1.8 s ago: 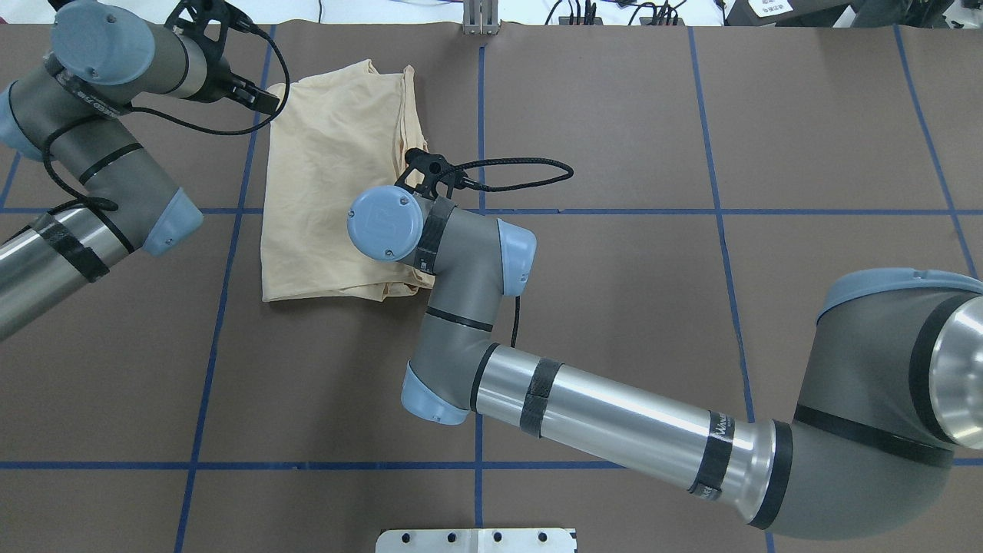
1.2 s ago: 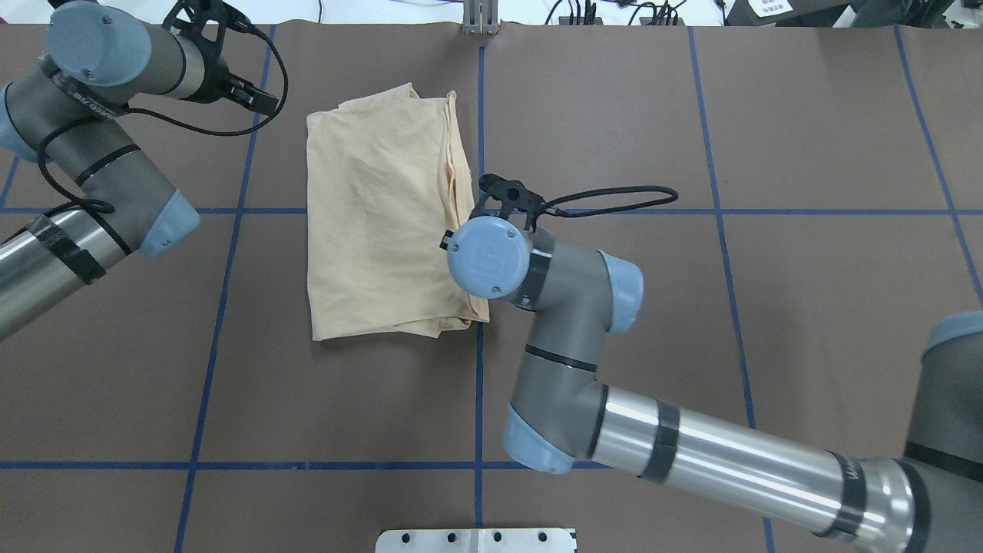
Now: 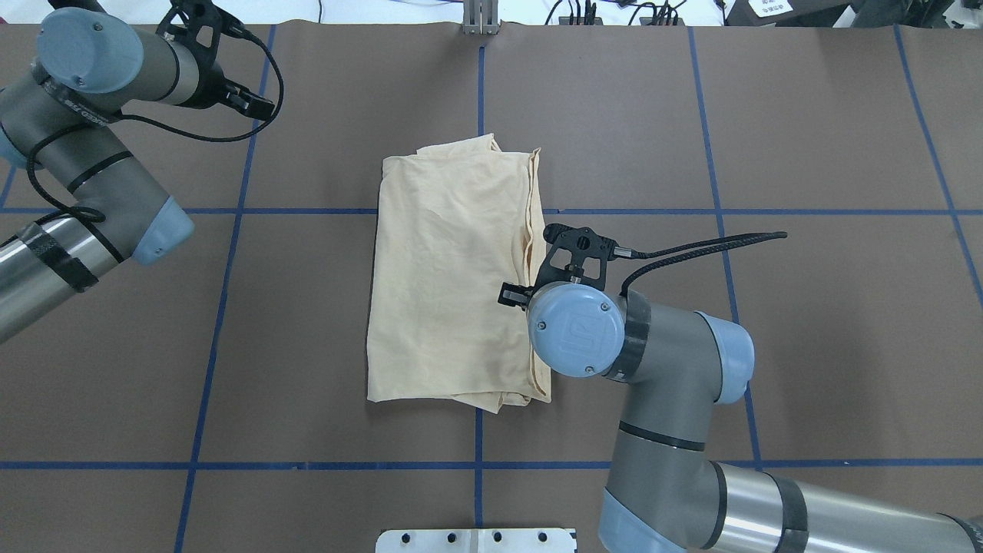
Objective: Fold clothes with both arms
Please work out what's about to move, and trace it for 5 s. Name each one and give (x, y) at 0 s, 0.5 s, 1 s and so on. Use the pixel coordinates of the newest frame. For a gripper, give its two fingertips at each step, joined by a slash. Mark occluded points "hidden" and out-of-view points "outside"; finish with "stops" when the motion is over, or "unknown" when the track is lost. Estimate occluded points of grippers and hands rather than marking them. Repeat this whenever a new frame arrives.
robot's left gripper: (220, 79)/(269, 107) (220, 80)/(269, 109) (217, 85)/(266, 113) (219, 86)/(267, 115) (235, 106)/(286, 126) (284, 243)/(335, 248) (332, 362)/(384, 358) (365, 395)/(391, 390) (368, 400)/(395, 395) stops
robot's right gripper: (525, 295)/(571, 309) (515, 295)/(562, 303) (540, 306)/(582, 307) (609, 319)/(652, 316) (582, 308)/(641, 309) (582, 309)/(644, 318) (608, 318)/(667, 327) stops

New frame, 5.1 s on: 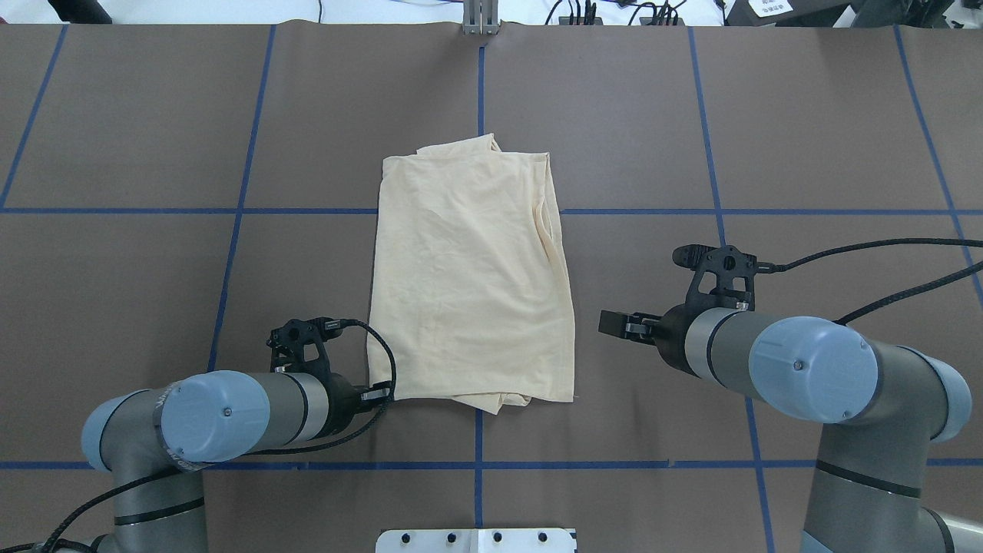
cream folded garment: (468, 278) (468, 278) (468, 278) (468, 278) (468, 278) (468, 278) (468, 278) (471, 277) (480, 318) (483, 343) (483, 339)
robot's left gripper: (371, 400)/(390, 396) (379, 397)/(381, 397) (380, 396)/(382, 396) (380, 396)/(381, 395) (379, 393)/(381, 393) (379, 391)/(381, 391) (380, 391)/(381, 390) (385, 391)/(387, 390) (397, 420)/(399, 419) (391, 461)/(393, 461) (409, 365)/(410, 365)
robot's right gripper: (609, 319)/(668, 328) (604, 322)/(662, 333) (537, 325)/(591, 353) (515, 356)/(558, 389) (504, 376)/(545, 408) (498, 380)/(533, 411) (509, 387)/(517, 395) (509, 370)/(511, 372) (532, 410)/(535, 412) (552, 436)/(555, 438) (543, 321)/(545, 323)

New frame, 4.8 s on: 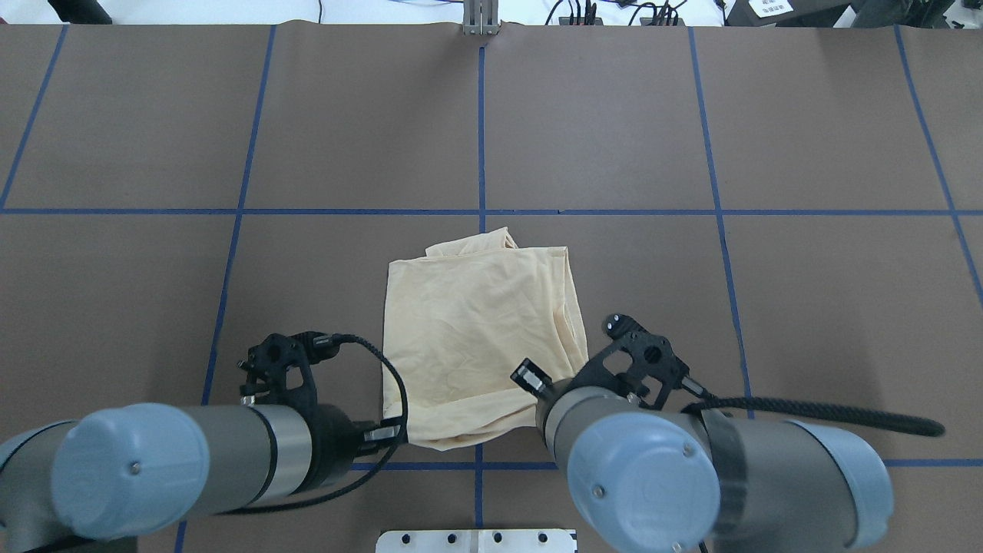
cream folded garment: (482, 344) (484, 328) (485, 313) (486, 304) stops
robot's left gripper: (404, 405)/(406, 405) (403, 292)/(404, 292) (396, 259)/(398, 259) (383, 239)/(394, 240) (339, 202)/(393, 214) (230, 151)/(284, 177) (19, 85)/(76, 124) outside outside outside outside
robot's right gripper: (546, 359)/(549, 361) (533, 273)/(535, 274) (526, 243)/(528, 245) (515, 205)/(533, 219) (497, 183)/(545, 216) (600, 161)/(659, 180) (863, 165)/(933, 161) outside outside outside outside

